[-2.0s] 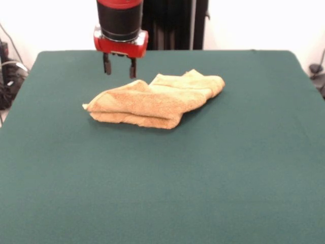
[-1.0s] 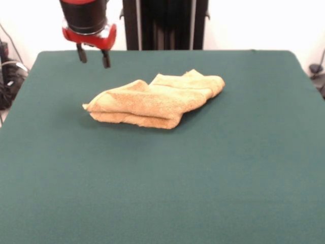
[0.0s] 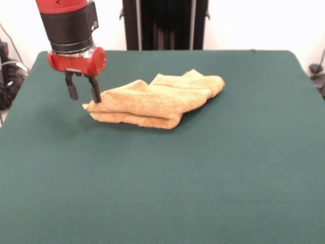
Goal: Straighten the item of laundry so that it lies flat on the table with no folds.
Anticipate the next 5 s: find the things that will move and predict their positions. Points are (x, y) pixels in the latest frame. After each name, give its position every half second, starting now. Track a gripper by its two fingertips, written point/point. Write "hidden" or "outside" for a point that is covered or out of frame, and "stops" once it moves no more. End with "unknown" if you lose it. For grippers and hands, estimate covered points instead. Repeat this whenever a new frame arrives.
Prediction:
gripper: (94, 102)/(78, 99) (107, 102)/(91, 101) (118, 103)/(102, 103) (149, 99)/(132, 100) (151, 92)/(135, 93) (142, 89)/(126, 89) (130, 82)/(113, 81) (128, 81)/(112, 80) (128, 81)/(111, 80) (126, 78)/(110, 77) (124, 77)/(108, 76)

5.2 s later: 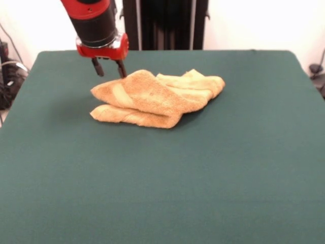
orange towel: (156, 98) (156, 99) (156, 99) (156, 99) (155, 99) (156, 100) (157, 101) (158, 101) (154, 103) (148, 108) (142, 116)
gripper: (121, 77)/(105, 76) (114, 84)/(97, 82) (109, 89)/(93, 87) (114, 94)/(97, 92) (110, 100)/(94, 99) (118, 105)/(102, 106) (127, 110)/(127, 110) (131, 111)/(131, 111) (120, 117)/(120, 117) (103, 135)/(103, 135) (95, 153)/(95, 153)

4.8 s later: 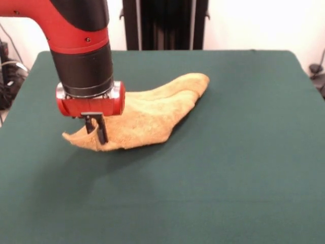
orange towel: (144, 113) (140, 119) (141, 128) (140, 133) (140, 135) (141, 136) (146, 134) (161, 137) (173, 143) (174, 152) (173, 156)
gripper: (99, 147)/(99, 147) (94, 154)/(94, 154) (106, 159)/(106, 159) (126, 158)/(126, 158) (124, 162)/(124, 162) (125, 173)/(125, 173) (149, 168)/(149, 168) (193, 151)/(193, 151) (226, 154)/(226, 154) (220, 168)/(220, 168) (212, 172)/(212, 172)

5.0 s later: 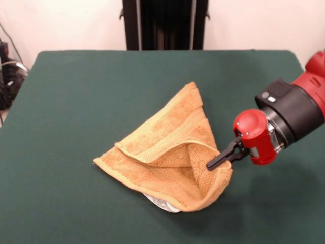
orange towel: (173, 156) (173, 156) (174, 160) (175, 161) (176, 165) stops
gripper: (212, 172)/(212, 172) (210, 172)/(210, 172) (214, 178)/(207, 167) (213, 178)/(205, 167) (182, 167)/(170, 155) (69, 121)/(45, 104) outside (39, 108)/(15, 101) (91, 118)/(68, 115) (125, 121)/(101, 121) (146, 131)/(123, 131)

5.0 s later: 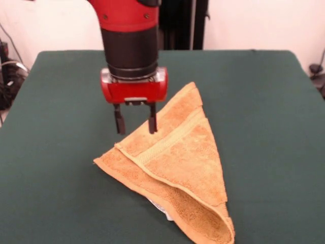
gripper: (151, 133)/(128, 134) (156, 136)/(134, 137) (139, 138)/(117, 137) (129, 140)/(107, 139) (137, 147)/(117, 147) (140, 149)/(120, 149) (140, 149)/(120, 149) (128, 148)/(128, 148) (128, 147)/(128, 147) (128, 148)/(128, 148) (132, 147)/(112, 146)

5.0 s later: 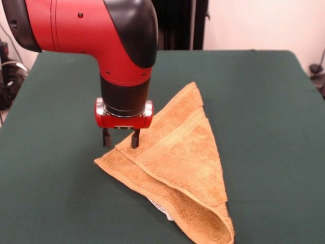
gripper: (133, 147)/(113, 147) (131, 147)/(111, 146) (131, 148)/(111, 147) (122, 149)/(121, 148) (119, 150)/(119, 150) (119, 149)/(119, 149) (119, 132)/(119, 132) (117, 124)/(117, 124) (126, 132)/(126, 132) (129, 141)/(129, 141) (130, 147)/(125, 147)

